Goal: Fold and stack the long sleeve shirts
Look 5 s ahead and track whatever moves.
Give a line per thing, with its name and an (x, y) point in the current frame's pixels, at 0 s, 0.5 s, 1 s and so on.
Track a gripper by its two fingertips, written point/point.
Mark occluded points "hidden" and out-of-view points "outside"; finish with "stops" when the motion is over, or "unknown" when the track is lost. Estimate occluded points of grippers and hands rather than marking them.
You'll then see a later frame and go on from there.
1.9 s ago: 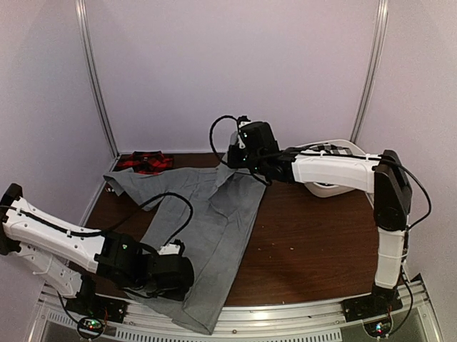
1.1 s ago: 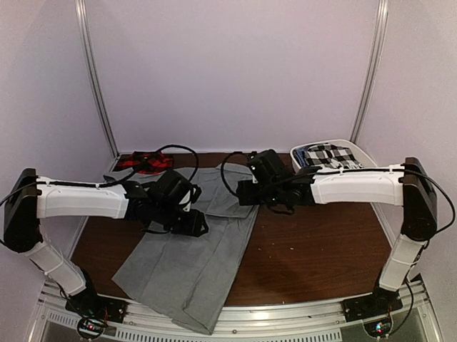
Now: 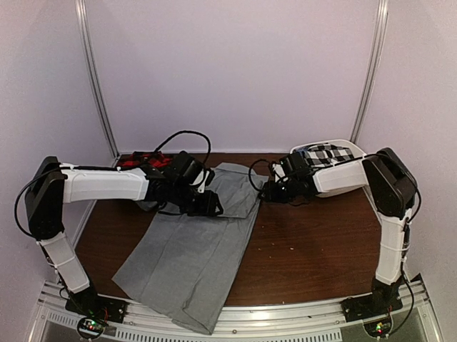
robot's left gripper: (210, 212)/(222, 212) (209, 212)/(221, 212) (208, 214)/(220, 214) (206, 212)/(218, 212) (201, 208)/(213, 208) (192, 211)/(204, 211) (188, 215)/(200, 215) (189, 218)/(202, 218) (191, 222)/(205, 222) (192, 219)/(203, 218) (199, 220)/(209, 218)
robot's right gripper: (259, 196)/(269, 197) (258, 195)/(265, 196) (262, 195)/(263, 195) (263, 198)/(264, 198) (250, 232)/(250, 232) (219, 262)/(219, 262) (204, 267)/(204, 267) (198, 270)/(198, 269) (208, 241)/(218, 238) (239, 186)/(248, 187) (239, 191)/(248, 193)

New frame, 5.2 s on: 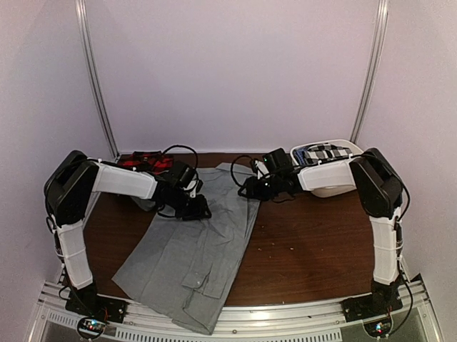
robot's left gripper: (202, 217)/(211, 216) (207, 214)/(209, 213) (200, 212)/(208, 211) (201, 218)/(209, 217) (205, 219)/(207, 218) (204, 216)/(205, 216) (203, 215)/(204, 215) (203, 214)/(203, 214) (201, 212)/(202, 212) (191, 204)/(200, 203) (205, 202)/(208, 202)
robot's right gripper: (240, 193)/(248, 194) (241, 190)/(243, 191) (242, 188)/(243, 188) (242, 188)/(243, 188) (242, 188)/(243, 188) (239, 183)/(245, 185) (239, 192)/(247, 194) (241, 192)/(241, 192) (240, 183)/(240, 183) (246, 179)/(253, 181) (233, 185)/(236, 185)

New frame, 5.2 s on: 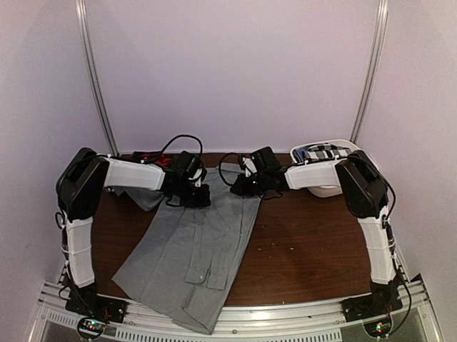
grey long sleeve shirt: (191, 237) (195, 235) (197, 233) (197, 233) (198, 233) (212, 231) stops
robot's left gripper: (207, 204)/(210, 204) (204, 198)/(206, 197) (197, 183)/(202, 183) (204, 227)/(209, 228) (231, 251)/(236, 253) (269, 239)/(274, 241) (252, 214)/(259, 215) (167, 182)/(175, 180) (115, 183)/(124, 178) (98, 177)/(110, 169) (104, 177)/(119, 168)
robot's right gripper: (232, 190)/(234, 190) (232, 183)/(236, 184) (235, 175)/(241, 177) (236, 199)/(243, 201) (249, 203)/(256, 205) (262, 184)/(269, 186) (265, 180)/(272, 182) (246, 179)/(254, 180) (220, 199)/(225, 200) (215, 204)/(221, 205) (215, 197)/(224, 197)

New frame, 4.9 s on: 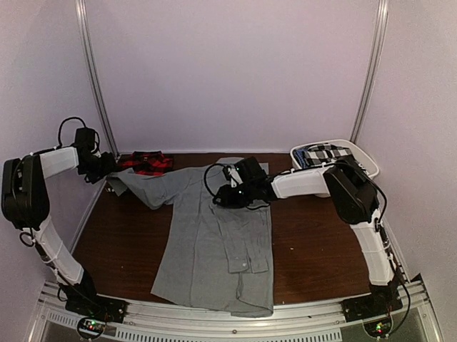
grey long sleeve shirt: (212, 231) (212, 231) (213, 231) (218, 235) stops
robot's left gripper: (103, 176)/(118, 167) (109, 179)/(118, 175) (142, 172)/(142, 172) (203, 184)/(203, 184) (211, 192)/(223, 188) (178, 197)/(190, 193) (174, 208)/(187, 204) (180, 209)/(185, 208) (201, 197)/(201, 197) (217, 191)/(217, 191) (219, 181)/(219, 181)
robot's right gripper: (214, 200)/(224, 201) (219, 165)/(230, 165) (229, 180)/(240, 180) (233, 186)/(245, 186) (236, 193)/(247, 192) (241, 193)/(252, 192) (241, 194)/(252, 193) (240, 195)/(252, 194) (235, 189)/(247, 188) (218, 192)/(237, 187) (217, 198)/(233, 190)

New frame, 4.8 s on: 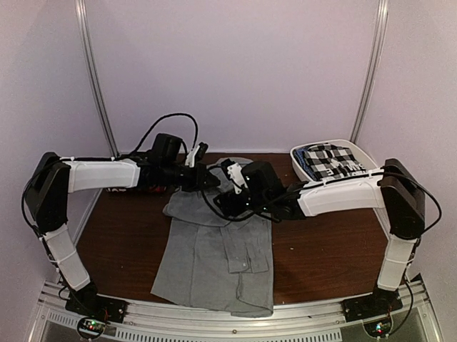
grey long sleeve shirt: (219, 237) (219, 237) (219, 235) (220, 229) (220, 222) (221, 216) (224, 213) (230, 208) (236, 206) (241, 212) (243, 221)
robot's left gripper: (220, 184)/(220, 184) (218, 178)/(218, 178) (201, 164)/(209, 160) (168, 223)/(178, 220) (152, 269)/(164, 268) (149, 292)/(160, 292) (161, 286)/(161, 286) (192, 270)/(192, 270) (219, 282)/(219, 282) (223, 291)/(223, 291) (221, 289)/(232, 297)
robot's right gripper: (215, 200)/(233, 191) (219, 187)/(225, 184) (228, 170)/(229, 170) (231, 138)/(231, 138) (237, 111)/(237, 111) (238, 103)/(239, 103) (240, 98)/(240, 98) (257, 90)/(257, 90) (281, 88)/(282, 88) (281, 105)/(281, 105) (294, 132)/(294, 132)

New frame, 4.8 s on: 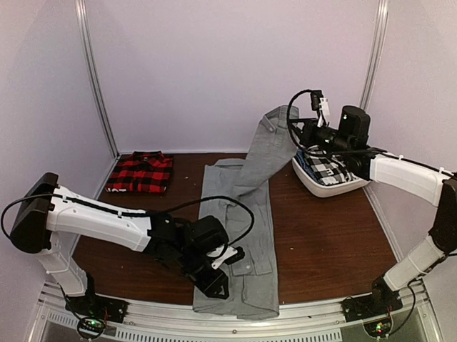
grey long sleeve shirt: (243, 217) (242, 228) (238, 235) (236, 238) (236, 239) (236, 239) (236, 239) (236, 239) (236, 239) (236, 237) (236, 231)
robot's left gripper: (220, 292)/(227, 298) (224, 240)/(236, 244) (220, 205)/(229, 204) (209, 179)/(219, 182) (220, 173)/(231, 185) (217, 180)/(228, 197) (228, 174)/(238, 191) (237, 173)/(245, 187) (243, 175)/(249, 185) (247, 178)/(247, 179) (234, 148)/(234, 148)
robot's right gripper: (289, 121)/(289, 121) (299, 150)/(300, 150) (287, 169)/(288, 169) (264, 187)/(264, 187) (262, 186)/(262, 186) (262, 187)/(262, 187) (260, 186)/(260, 186) (258, 188)/(258, 188) (255, 188)/(255, 188) (256, 184)/(264, 178) (276, 169)/(292, 168)

